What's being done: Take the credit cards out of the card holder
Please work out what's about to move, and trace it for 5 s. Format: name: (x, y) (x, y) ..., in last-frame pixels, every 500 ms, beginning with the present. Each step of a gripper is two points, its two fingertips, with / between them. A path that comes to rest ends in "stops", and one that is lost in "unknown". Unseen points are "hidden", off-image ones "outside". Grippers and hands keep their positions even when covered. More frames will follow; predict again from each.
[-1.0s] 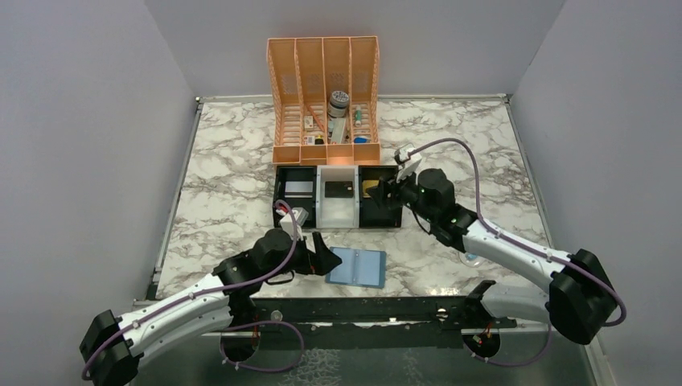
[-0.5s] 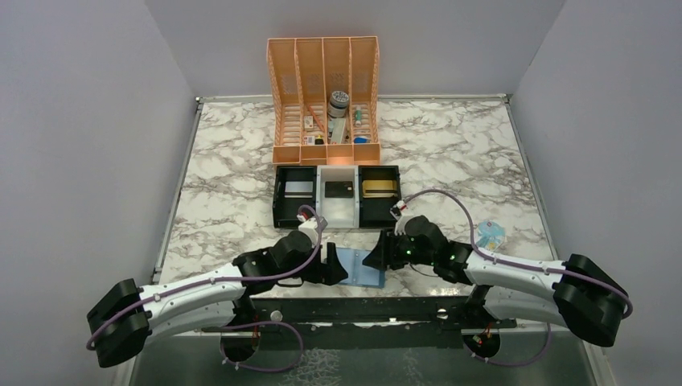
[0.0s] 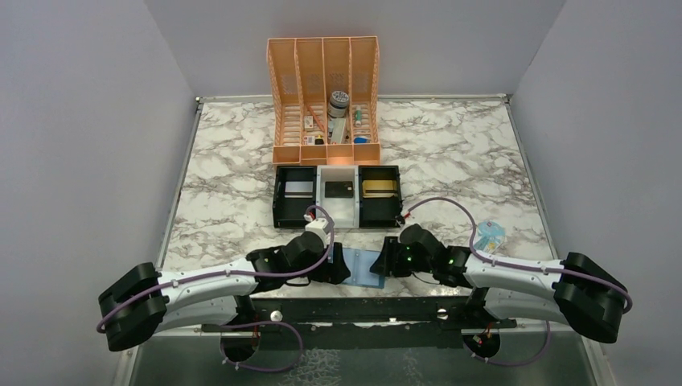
robot's left gripper: (329, 268)/(349, 272) (336, 270)/(347, 273) (338, 271)/(345, 273) (340, 272)/(343, 272) (333, 268)/(343, 270) (319, 262)/(334, 265) (325, 263)/(334, 265) (330, 268)/(343, 270) (344, 261)/(355, 263) (331, 260)/(344, 261) (342, 269)/(356, 270)
robot's right gripper: (371, 268)/(382, 268) (364, 265)/(370, 266) (357, 265)/(362, 266) (352, 266)/(354, 267) (364, 260)/(365, 261) (379, 251)/(386, 251) (348, 254)/(353, 254) (355, 260)/(359, 259) (351, 259)/(355, 259) stops

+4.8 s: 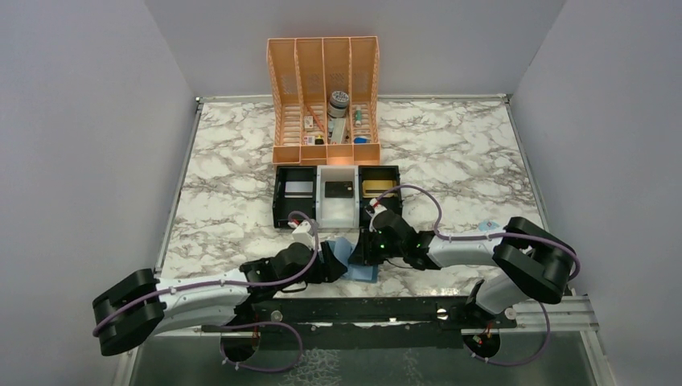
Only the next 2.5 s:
robot's left gripper: (332, 268)/(346, 268) (351, 263)/(364, 266) (319, 252)/(337, 253) (301, 230)/(331, 233) (258, 190)/(292, 184) (240, 181)/(277, 176)
robot's right gripper: (349, 261)/(353, 260) (348, 261)/(352, 260) (341, 256)/(345, 255) (376, 196)/(401, 192) (425, 161)/(457, 162) (434, 152)/(468, 144)

